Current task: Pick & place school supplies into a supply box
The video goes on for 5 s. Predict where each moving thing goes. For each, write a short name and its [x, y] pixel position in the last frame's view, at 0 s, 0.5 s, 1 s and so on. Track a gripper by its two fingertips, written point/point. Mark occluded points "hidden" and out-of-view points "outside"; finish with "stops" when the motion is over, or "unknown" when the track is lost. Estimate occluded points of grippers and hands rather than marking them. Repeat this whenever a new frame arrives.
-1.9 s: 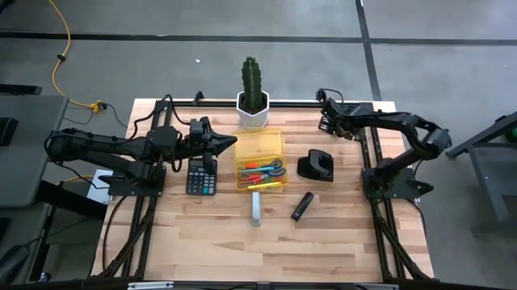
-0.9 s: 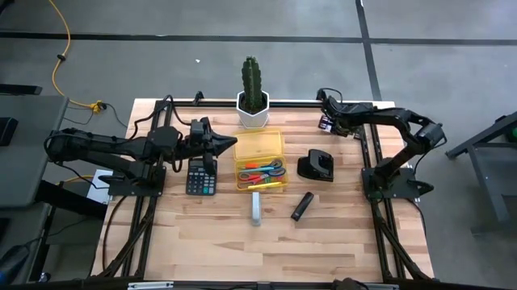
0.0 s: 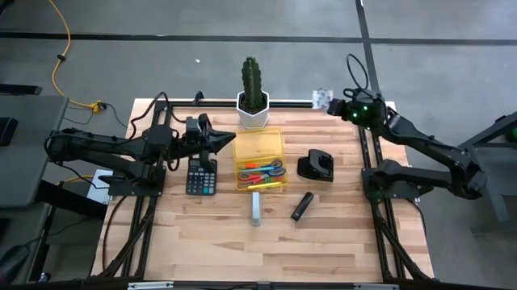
small printed supply pack: [322, 99] [303, 115] [285, 130] [266, 146] [260, 158] [253, 169] [250, 176] stops
robot's left gripper: [236, 135]/[236, 135] [236, 135]/[236, 135] [236, 135]/[236, 135] [236, 135]/[236, 135] [236, 135]/[236, 135] [236, 135]/[236, 135] [236, 135]/[236, 135] [237, 137]/[237, 137] [241, 169]/[241, 169] [246, 202]/[246, 202] [243, 200]/[243, 200]
robot's right gripper: [329, 103]/[329, 103] [297, 116]/[297, 116] [287, 135]/[287, 135] [280, 147]/[280, 147] [263, 171]/[263, 171] [255, 170]/[255, 170] [255, 170]/[255, 169] [269, 155]/[271, 144] [289, 128]/[291, 127] [284, 117]/[284, 117] [285, 120]/[285, 120]

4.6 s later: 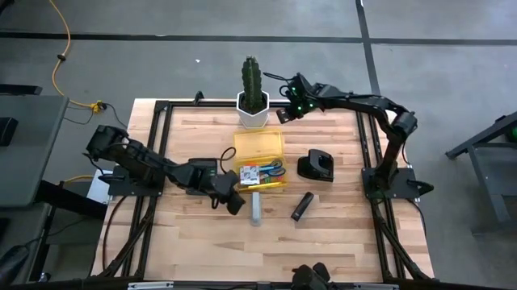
robot's left gripper: [245, 203]/[245, 203] [244, 198]/[244, 198] [242, 192]/[242, 192] [242, 191]/[242, 191] stops
robot's right gripper: [284, 117]/[284, 117] [284, 119]/[284, 119] [281, 121]/[281, 121] [279, 126]/[279, 126] [277, 127]/[277, 127] [277, 127]/[277, 127] [285, 120]/[285, 120] [280, 131]/[280, 131] [278, 130]/[278, 130] [278, 129]/[278, 129] [282, 131]/[282, 131]

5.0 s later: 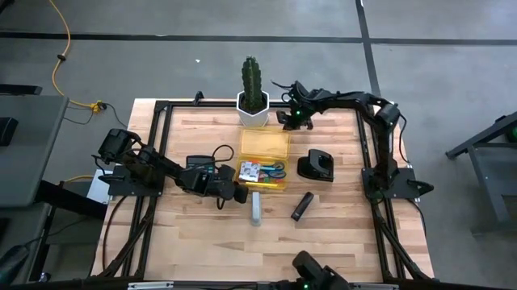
small printed supply pack: [250, 172] [250, 172] [251, 172] [251, 172] [251, 174] [252, 172] [252, 170] [253, 168] [255, 165] stops
yellow plastic supply box: [263, 159] [265, 161] [267, 164] [264, 170] [263, 176] [264, 174] [264, 172] [265, 169] [267, 166] stops
robot's left gripper: [243, 187]/[243, 187] [243, 187]/[243, 187] [243, 186]/[243, 186] [243, 186]/[243, 186] [245, 192]/[245, 192] [241, 196]/[241, 196] [240, 177]/[240, 177] [240, 173]/[240, 173] [243, 171]/[243, 171] [241, 168]/[241, 168] [222, 134]/[222, 134]
robot's right gripper: [282, 131]/[282, 131] [278, 139]/[278, 139] [274, 136]/[274, 136] [268, 151]/[268, 151] [265, 165]/[265, 165] [264, 174]/[264, 174] [263, 178]/[263, 178] [264, 169]/[264, 169] [266, 168]/[266, 168] [266, 160]/[266, 160] [267, 137]/[267, 137]

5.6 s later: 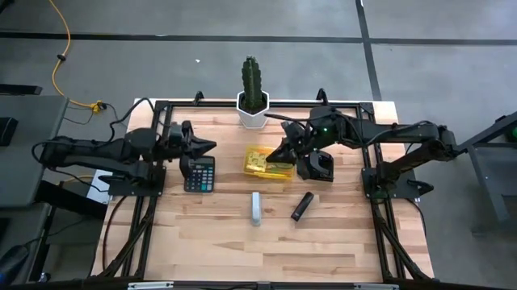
robot's left gripper: [217, 143]/[217, 143] [200, 151]/[200, 151] [202, 156]/[202, 156] stops
robot's right gripper: [267, 161]/[267, 161] [267, 161]/[267, 161] [269, 166]/[269, 166] [286, 170]/[286, 170] [314, 177]/[314, 177] [326, 176]/[326, 176] [322, 170]/[322, 170] stops

